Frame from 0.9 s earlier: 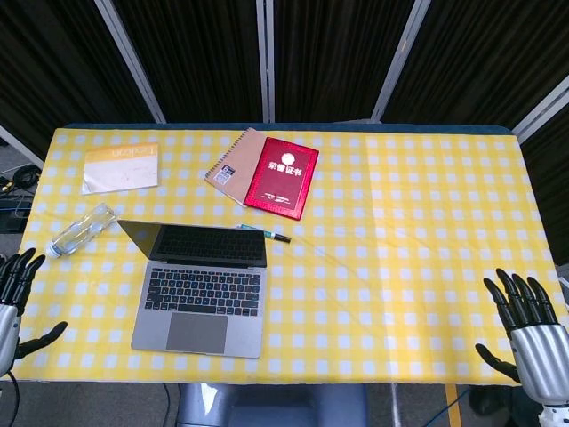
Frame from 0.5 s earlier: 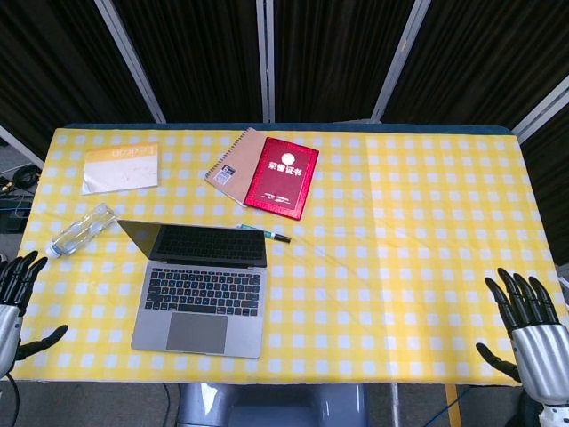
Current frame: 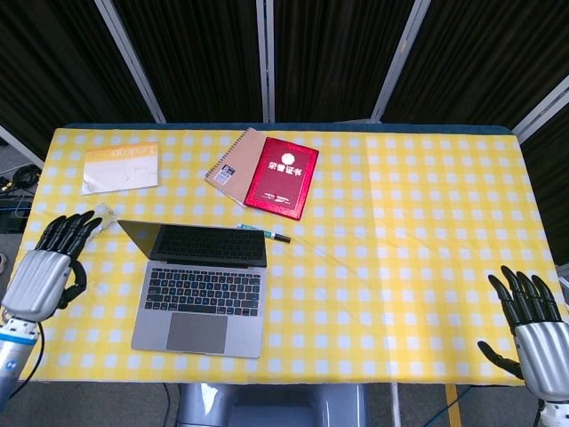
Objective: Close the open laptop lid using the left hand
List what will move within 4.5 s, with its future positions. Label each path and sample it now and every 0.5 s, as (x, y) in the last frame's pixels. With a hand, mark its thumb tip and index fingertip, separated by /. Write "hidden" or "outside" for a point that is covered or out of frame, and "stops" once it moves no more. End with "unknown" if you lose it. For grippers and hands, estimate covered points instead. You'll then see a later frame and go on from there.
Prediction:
grey laptop: (199, 289) (199, 289) (199, 289) (200, 299) (200, 309) stops
left robot hand: (76, 262)/(100, 220) (142, 224)/(169, 195) (153, 228)/(179, 223) (145, 244)/(173, 240) (137, 268)/(168, 265) (140, 294)/(169, 292) (155, 315)/(184, 314) (168, 326)/(194, 328) (171, 329)/(195, 333) (153, 302)/(183, 286)

